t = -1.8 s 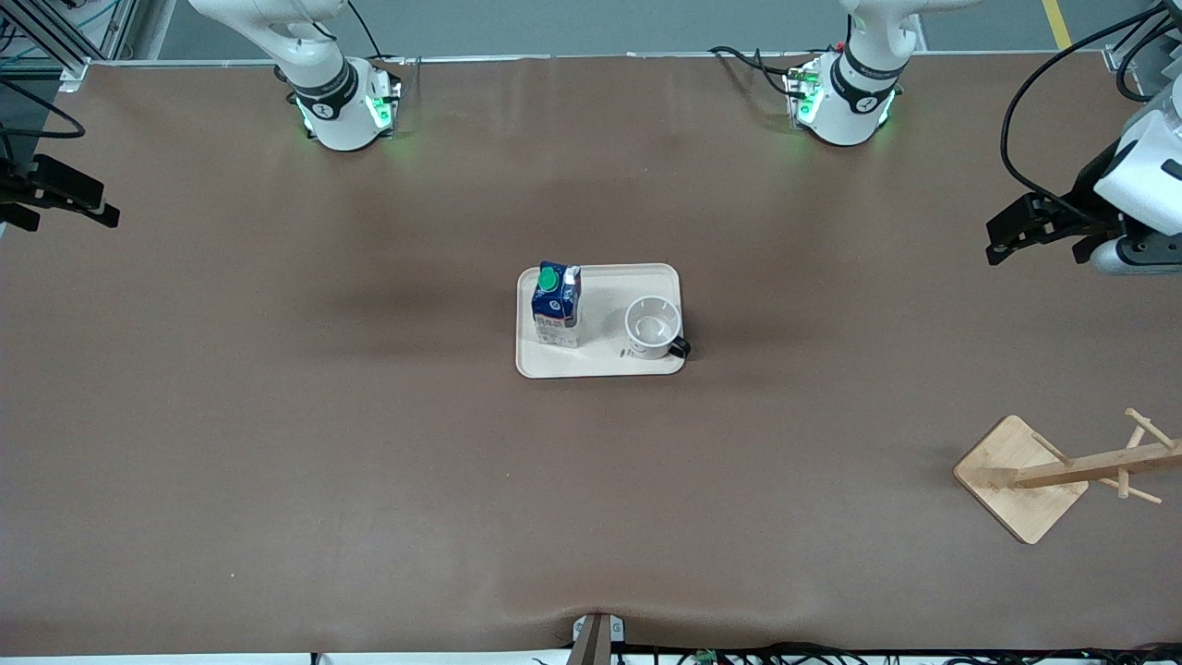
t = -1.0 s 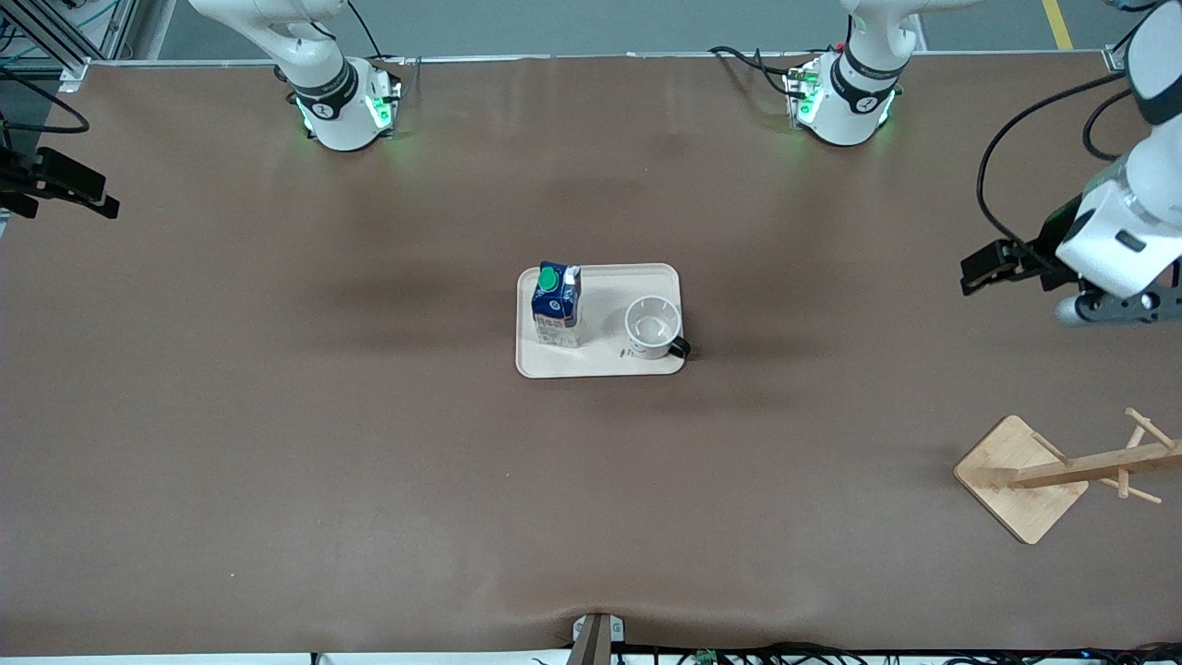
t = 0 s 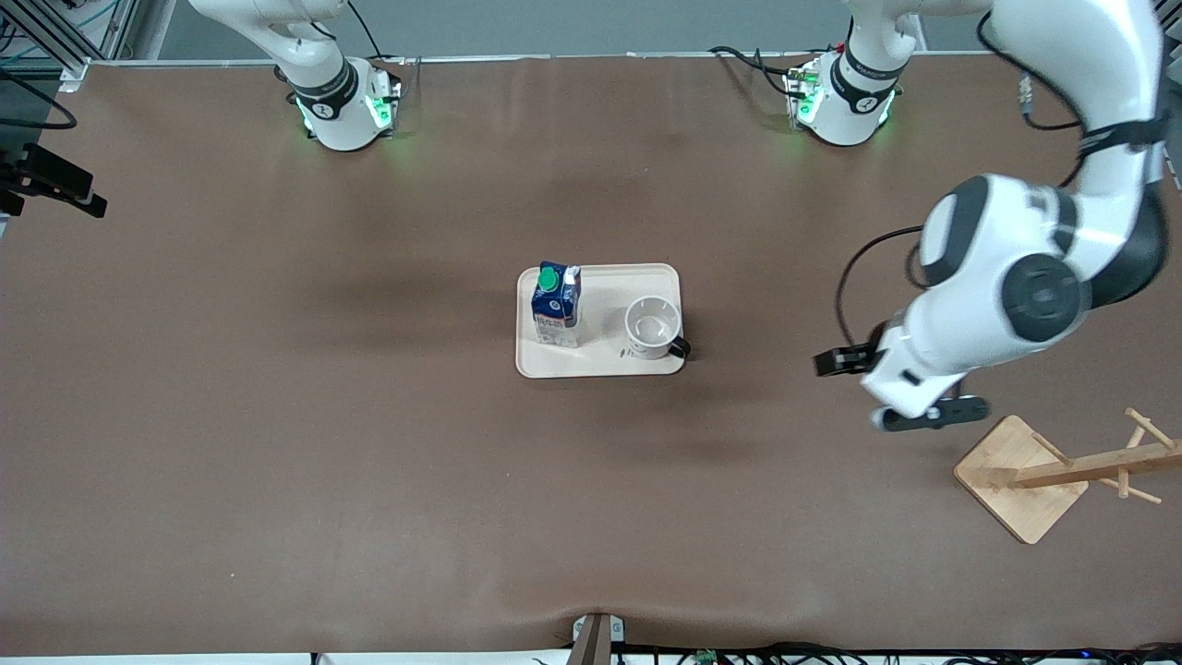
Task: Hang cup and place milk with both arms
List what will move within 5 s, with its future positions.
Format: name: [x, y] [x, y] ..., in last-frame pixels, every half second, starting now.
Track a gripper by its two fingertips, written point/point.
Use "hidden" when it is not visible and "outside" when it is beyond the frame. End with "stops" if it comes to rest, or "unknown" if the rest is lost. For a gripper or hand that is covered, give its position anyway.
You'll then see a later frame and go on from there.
white smiley cup: [654, 327] [654, 327] [654, 327] [654, 327] [647, 331] [642, 338] [662, 354] [740, 366] [847, 367] [955, 367] [1032, 369]
robot's left gripper: [823, 369]/[883, 361] [704, 371]/[755, 352] [668, 354]/[715, 332] [652, 332]/[696, 308] [642, 328]/[679, 307] [655, 319]/[660, 316] [681, 339]/[684, 337] [761, 361]/[765, 360] [855, 364]/[860, 363] [1004, 368]/[1009, 368] [1085, 379]/[1090, 381]
robot's right gripper: [25, 209]/[102, 210] [23, 209]/[101, 210] [18, 213]/[95, 216] [25, 256]/[100, 259] [112, 303]/[180, 302] [152, 286]/[218, 281] [222, 288]/[283, 278] [283, 310]/[341, 305] [402, 312]/[458, 307] [493, 296]/[548, 298] [509, 292]/[563, 292]

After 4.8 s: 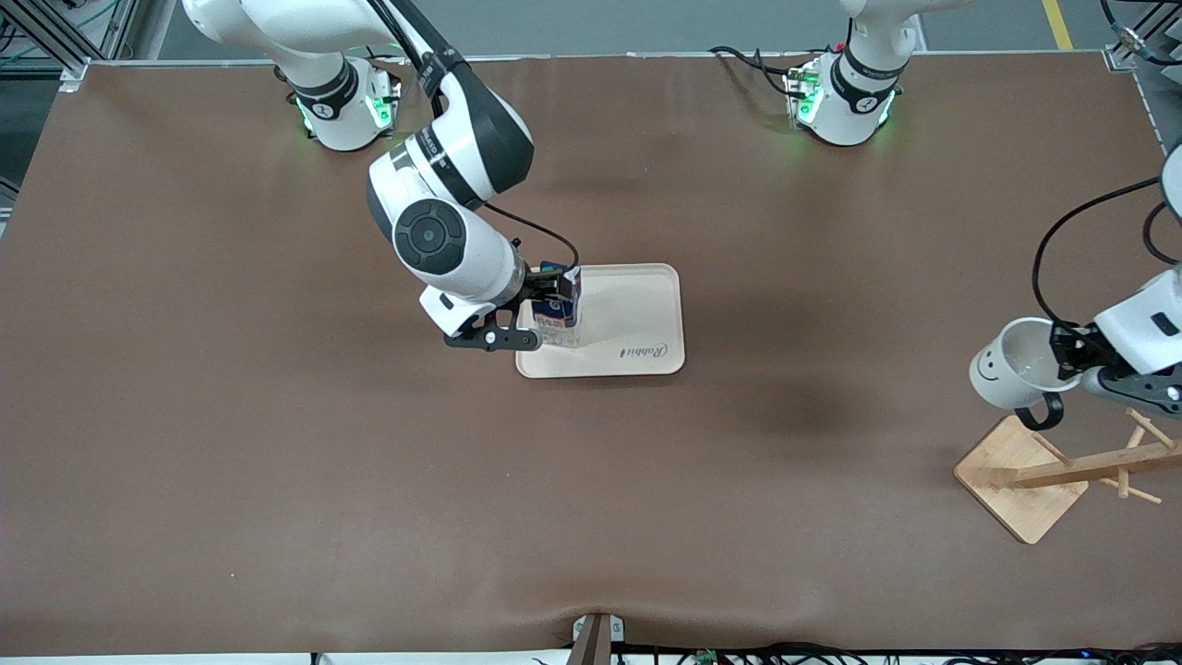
white smiley cup: [1018, 368] [1053, 371] [1088, 375] [1098, 376] [1114, 372] [1118, 397] [1102, 440] stops
blue and white milk carton: [556, 305] [556, 305] [556, 305] [555, 304] [544, 301] [452, 308] [314, 334] [253, 346] [253, 329] [253, 319] [252, 318]
robot's left gripper: [1063, 374]/[1069, 375] [1102, 379]/[1108, 381] [1140, 387]/[1146, 389] [1151, 387]/[1157, 390] [1166, 384]/[1172, 387] [1169, 405]/[1180, 410] [1132, 399]/outside [1118, 378]/outside [1063, 358]/[1140, 374] [1004, 357]/[1077, 364] [979, 358]/[1051, 361]
robot's right gripper: [501, 294]/[556, 295] [521, 287]/[575, 287] [539, 294]/[592, 294] [547, 295]/[580, 299] [532, 286]/[562, 290] [427, 294]/[458, 305] [267, 324]/[299, 330] [214, 337]/[243, 339] [218, 315]/[247, 316] [221, 307]/[249, 309] [210, 309]/[252, 309]

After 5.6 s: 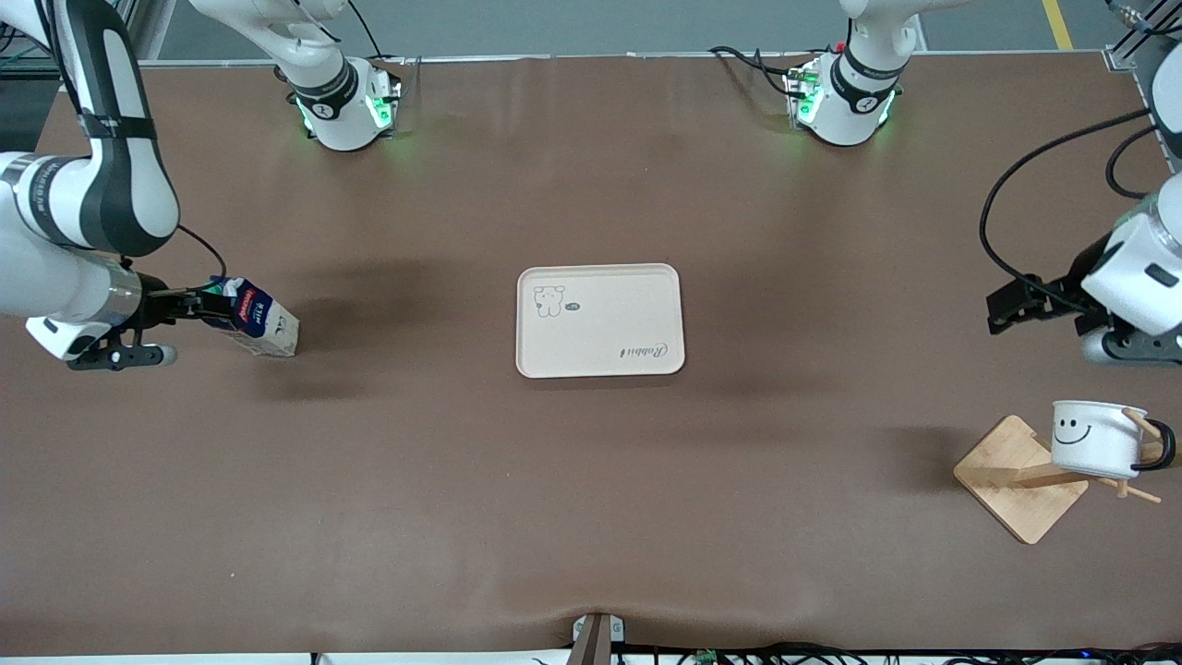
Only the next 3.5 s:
robot's left gripper: [994, 326]/[1074, 326] [984, 275]/[1064, 274] [967, 266]/[1044, 265] [930, 224]/[1005, 228] [972, 189]/[1056, 190] [1002, 195]/[1089, 192] [1035, 252]/[1122, 245] [1006, 247]/[1088, 244]
robot's right gripper: [172, 319]/[227, 314] [117, 323]/[179, 315] [84, 324]/[150, 316] [89, 298]/[150, 290] [70, 288]/[135, 279] [2, 256]/[80, 248] [41, 230]/[116, 226] [19, 215]/[101, 212]

